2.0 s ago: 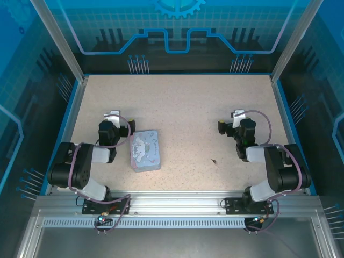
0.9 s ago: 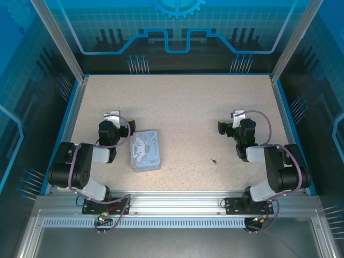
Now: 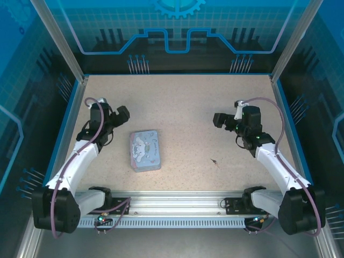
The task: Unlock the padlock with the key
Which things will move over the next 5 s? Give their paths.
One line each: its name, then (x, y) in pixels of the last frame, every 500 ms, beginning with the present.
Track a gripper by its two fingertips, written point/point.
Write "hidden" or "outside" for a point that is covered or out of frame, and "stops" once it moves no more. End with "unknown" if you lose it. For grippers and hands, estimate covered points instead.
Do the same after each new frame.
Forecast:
blue cartoon tin box: (146, 151) (146, 151) (146, 151) (162, 147) (183, 130) (187, 127) (187, 127) (183, 127) (180, 129) stops
small metal padlock: (131, 154) (131, 154) hidden hidden (177, 138) (177, 138) (177, 138) (176, 138) (176, 141) (178, 146) (178, 146)
robot's left gripper: (106, 119)/(123, 111) (112, 146)/(129, 136) (125, 153)/(141, 143) (150, 156)/(166, 147) (167, 132)/(184, 125) (157, 106)/(172, 98) (167, 106)/(181, 99) (166, 118)/(179, 110) (163, 125)/(176, 117) (161, 131)/(174, 122) (150, 125)/(163, 115)
robot's right gripper: (217, 115)/(234, 117) (211, 126)/(228, 129) (207, 132)/(223, 138) (200, 134)/(216, 139) (203, 136)/(218, 142) (199, 129)/(214, 136) (194, 118)/(208, 126) (189, 114)/(203, 123) (185, 112)/(199, 121) (182, 114)/(197, 122) (198, 123)/(213, 130)

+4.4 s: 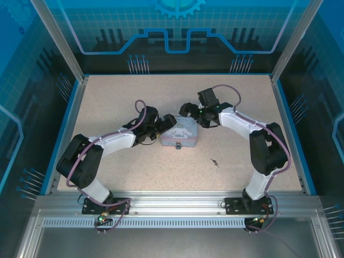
small keys on a ring: (215, 162) (215, 162) (215, 162) hidden hidden hidden hidden hidden hidden hidden (195, 143)
robot's left gripper: (161, 131)/(174, 122) (152, 125)/(164, 115) (155, 136)/(167, 127) (159, 140)/(172, 132) (160, 141)/(173, 132) (161, 141)/(173, 132) (161, 141)/(173, 132) (162, 141)/(174, 132) (162, 141)/(174, 132) (164, 137)/(176, 128) (168, 130)/(180, 122)
robot's right gripper: (182, 114)/(197, 122) (195, 118)/(210, 125) (208, 149)/(219, 153) (204, 159)/(215, 162) (204, 162)/(216, 165) (209, 162)/(220, 164) (208, 165)/(217, 166) (209, 166)/(217, 167) (212, 165)/(214, 165) (211, 160)/(211, 160) (197, 145)/(197, 145)

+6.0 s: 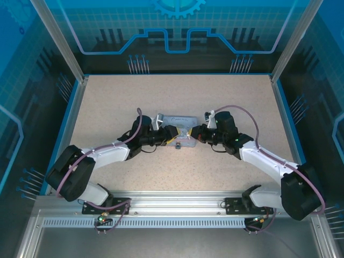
small keys on a ring: (189, 135) (192, 128) (190, 125) (190, 124) (190, 122) (191, 117) (194, 120) (194, 120) (194, 119) (191, 121) (189, 122)
robot's left gripper: (176, 136)/(180, 133) (181, 129)/(184, 125) (187, 127)/(189, 124) (188, 125)/(188, 124) (188, 125)/(189, 125) (190, 118)/(190, 118) (191, 123)/(191, 123) (192, 122)/(192, 122) (192, 122)/(192, 122) (187, 119)/(192, 116) (183, 117)/(186, 112)
robot's right gripper: (190, 132)/(190, 132) (194, 125)/(194, 125) (190, 122)/(190, 122) (190, 121)/(191, 121) (197, 116)/(201, 126) (203, 113)/(213, 123) (200, 110)/(202, 112) (195, 114)/(197, 115) (195, 118)/(196, 118) (197, 118)/(197, 118) (191, 120)/(192, 121)

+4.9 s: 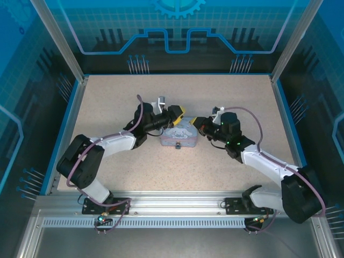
small keys on a ring: (189, 122) (189, 120) (187, 120) (186, 120) (185, 119) (183, 119) (183, 118) (184, 117) (185, 113) (187, 111) (187, 111)
robot's left gripper: (182, 116)/(185, 111) (183, 114)/(185, 111) (182, 117)/(184, 114) (182, 117)/(184, 114) (181, 118)/(183, 114) (181, 117)/(182, 115) (182, 116)/(182, 116) (182, 116)/(182, 116) (183, 111)/(183, 111) (184, 107)/(184, 107) (185, 107)/(185, 107)
robot's right gripper: (192, 121)/(192, 121) (193, 118)/(193, 119) (192, 118)/(192, 118) (190, 119)/(190, 119) (190, 118)/(190, 118) (187, 118)/(187, 118) (187, 116)/(188, 119) (197, 112)/(207, 125) (205, 118)/(220, 126) (198, 110)/(209, 118) (189, 108)/(194, 113)

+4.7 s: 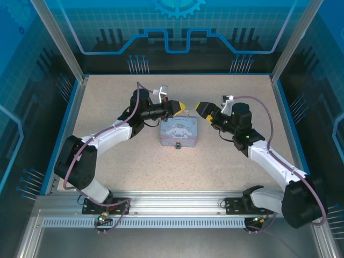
robot's right gripper: (196, 106)/(204, 114) (189, 107)/(191, 110) (187, 108)/(188, 110) (187, 108)/(188, 110) (186, 109)/(187, 111) (185, 110)/(186, 112) (185, 110)/(186, 111) (186, 112)/(186, 112) stops

